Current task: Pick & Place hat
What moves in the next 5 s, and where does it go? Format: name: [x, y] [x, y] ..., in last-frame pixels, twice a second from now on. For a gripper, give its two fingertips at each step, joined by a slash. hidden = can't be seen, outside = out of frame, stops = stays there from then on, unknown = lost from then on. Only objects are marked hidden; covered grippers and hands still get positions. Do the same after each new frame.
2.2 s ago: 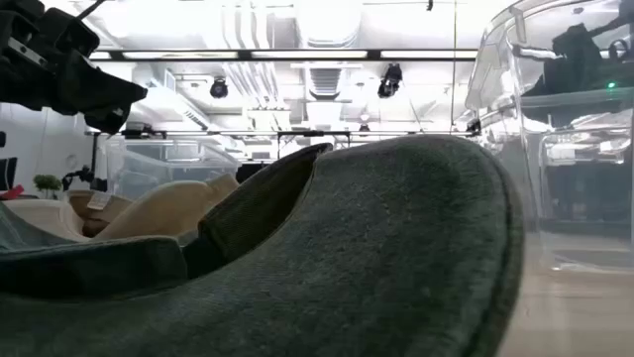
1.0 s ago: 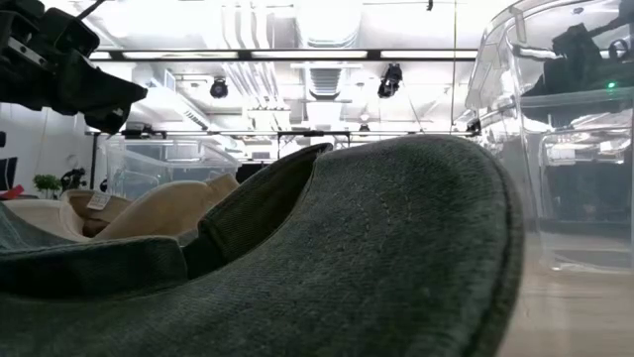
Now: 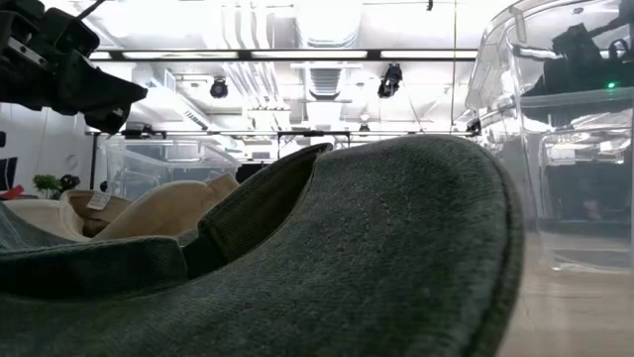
robot's right gripper: [464, 114]/[465, 114] [464, 109]/[464, 109] [463, 110]/[463, 110] [455, 124]/[457, 131] [422, 94]/[434, 124] [379, 139]/[406, 155] [391, 179]/[422, 178] [415, 193]/[447, 188] [399, 213]/[428, 210] [410, 212]/[411, 212] [405, 172]/[405, 172]

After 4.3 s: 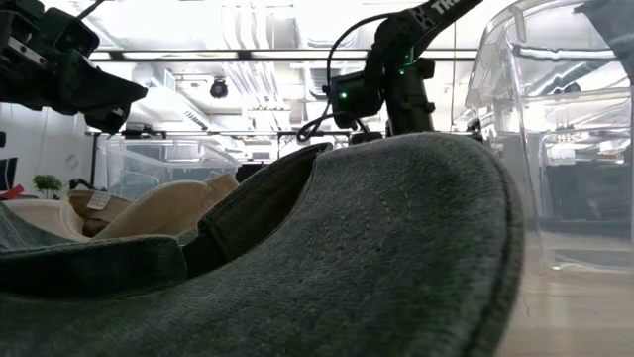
tan visor hat: hidden hidden hidden [404, 81] [468, 64] [531, 47] [585, 92] [594, 125] [588, 175] [586, 186] [586, 186]
robot's right gripper: [403, 213]/[419, 211] [406, 197]/[407, 197] [410, 136]/[410, 136] [424, 57]/[424, 57] outside outside outside outside [632, 43]/[623, 61] [610, 16]/[606, 37] [455, 19]/[469, 33]

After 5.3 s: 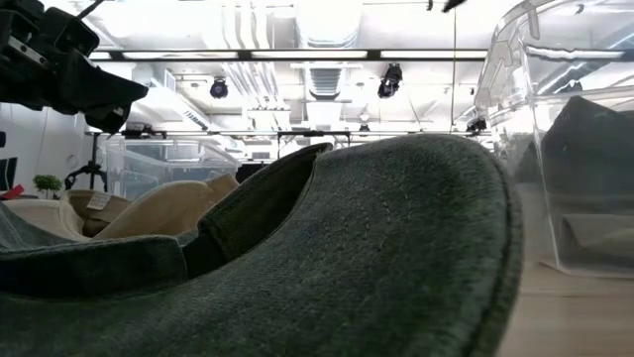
robot's left gripper: [141, 102]/[141, 102] [141, 102]/[141, 102] [141, 102]/[141, 102] [140, 102]/[140, 102] [143, 92]/[143, 92] [148, 37]/[148, 37] [164, 31]/[158, 15] [169, 81]/[168, 56] [105, 105]/[116, 85] [26, 161]/[44, 151] [28, 200]/[47, 192]
robot's right gripper: [399, 12]/[414, 26] [343, 21]/[356, 37] [327, 48]/[336, 64] [332, 49]/[333, 51] [334, 40]/[334, 40] [336, 36]/[336, 37] [345, 52]/[345, 52] [346, 53]/[346, 53] [356, 65]/[356, 65] stops

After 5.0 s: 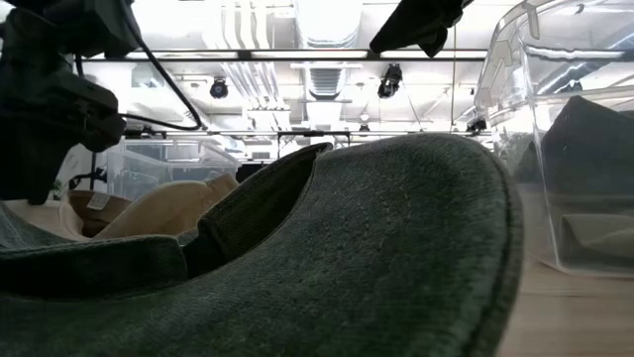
tan visor hat: [127, 213] [129, 213] [151, 197] [209, 137] [261, 62] [269, 25] [269, 13] [268, 8] [270, 6] [274, 5] [311, 3]
robot's left gripper: [28, 200]/[47, 192] [54, 203]/[70, 193] [104, 180]/[105, 179] [170, 113]/[170, 112] [217, 55]/[218, 54] [224, 17]/[225, 16] outside outside outside outside [223, 4]/outside
robot's right gripper: [356, 65]/[356, 66] [357, 69]/[357, 69] [356, 68]/[356, 68] [345, 46]/[345, 46] [337, 24]/[337, 24] [330, 11]/[330, 12] outside/[332, 6] outside outside [297, 0]/[298, 1] outside

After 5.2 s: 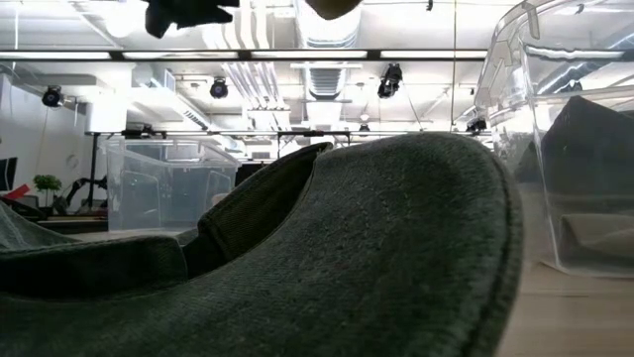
tan visor hat: [586, 186] [586, 186] [586, 186] [586, 186] [588, 192] [590, 200] stops
tan visor hat: [333, 2] hidden [438, 6] [511, 14] [584, 90] [595, 123] stops
robot's left gripper: [222, 17]/[230, 4] [221, 28]/[228, 15] [221, 28]/[228, 15] [221, 27]/[229, 13] [221, 26]/[229, 12] [221, 27]/[229, 12] [221, 27]/[229, 13] [221, 27]/[229, 13] [220, 59]/[226, 39] [207, 135]/[222, 121] [195, 170]/[214, 163]
robot's right gripper: outside outside outside outside outside outside outside outside outside/[437, 20] [400, 2]/[408, 15] outside/[400, 9]

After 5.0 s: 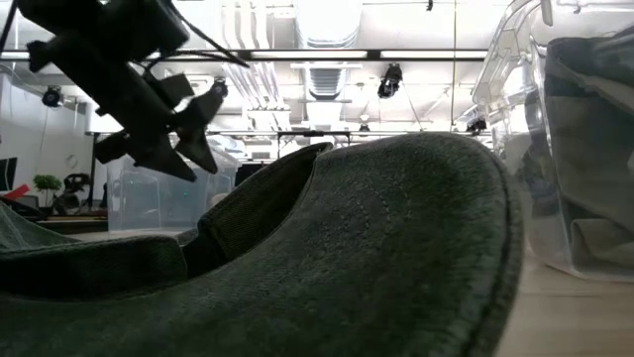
tan visor hat: [253, 210] [253, 210] [253, 210] [281, 184] [296, 91] [284, 23] hidden hidden [276, 0] [286, 0] hidden
robot's left gripper: [195, 170]/[214, 163] [199, 194]/[220, 188] [209, 216]/[222, 214] [243, 178]/[244, 178] [247, 102]/[247, 102] [245, 7]/[246, 6] outside outside outside outside outside
robot's right gripper: outside/[400, 9] outside/[397, 9] outside/[396, 9] [391, 2]/[397, 13] [381, 3]/[388, 15] outside outside outside outside outside outside

